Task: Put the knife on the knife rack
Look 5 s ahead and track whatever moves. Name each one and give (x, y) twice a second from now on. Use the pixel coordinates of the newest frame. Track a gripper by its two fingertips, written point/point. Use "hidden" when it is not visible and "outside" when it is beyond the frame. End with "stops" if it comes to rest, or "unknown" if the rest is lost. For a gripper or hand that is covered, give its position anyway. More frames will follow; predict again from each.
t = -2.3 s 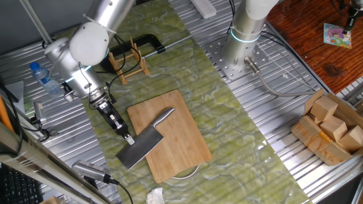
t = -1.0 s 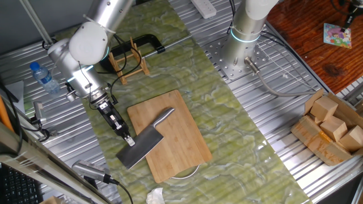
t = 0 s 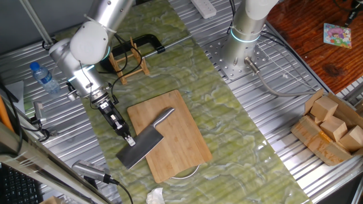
robot gripper: (133, 145)/(132, 147) (134, 144)/(132, 147) (134, 144)/(132, 147) (134, 144)/(132, 147) (134, 144)/(133, 147) (134, 145)/(133, 147) (135, 147)/(134, 147) (134, 147)/(134, 148) (133, 143)/(133, 144) (133, 139)/(132, 140) (133, 139)/(132, 140)

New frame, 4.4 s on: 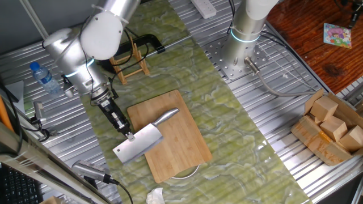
steel cleaver knife: (143, 139) (144, 138) (145, 137) (145, 136) (146, 132) (147, 124) (147, 116) (147, 109) stops
robot gripper: (133, 139)/(132, 141) (133, 139)/(132, 140) (133, 138)/(132, 139) (134, 137)/(133, 138) (134, 134)/(134, 135) (136, 128)/(135, 128) (137, 121)/(136, 121) (136, 114)/(136, 114) (135, 111)/(134, 111) stops

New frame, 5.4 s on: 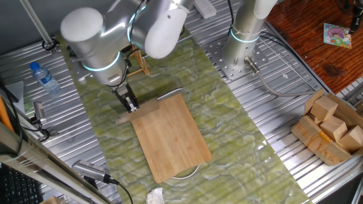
steel cleaver knife: (147, 107) (145, 99) (145, 83) (145, 78) (146, 79) (146, 79) (143, 74) (138, 58) (136, 45) (135, 42) (135, 42)
robot gripper: (134, 111)/(134, 111) (134, 103)/(133, 103) (135, 86)/(135, 86) (136, 80)/(135, 80) (135, 80)/(134, 80) (135, 80)/(134, 80) (134, 74)/(134, 74) (130, 58)/(130, 58) (129, 45)/(128, 45) (129, 41)/(128, 41) (128, 41)/(128, 41)

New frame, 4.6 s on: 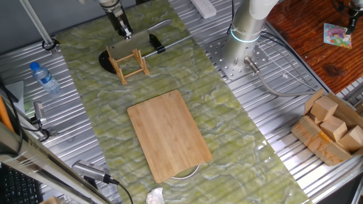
steel cleaver knife: (135, 41) (135, 42) (135, 43) (135, 43) (135, 44) (135, 44) (134, 45) (134, 47) (135, 51) (135, 53) (135, 54)
robot gripper: (129, 40)/(128, 40) (128, 41)/(128, 41) (128, 42)/(127, 42) (128, 42)/(127, 42) (128, 42)/(127, 42) (128, 42)/(127, 42) (128, 43)/(127, 43) (128, 45)/(127, 45) (128, 49)/(128, 49) stops

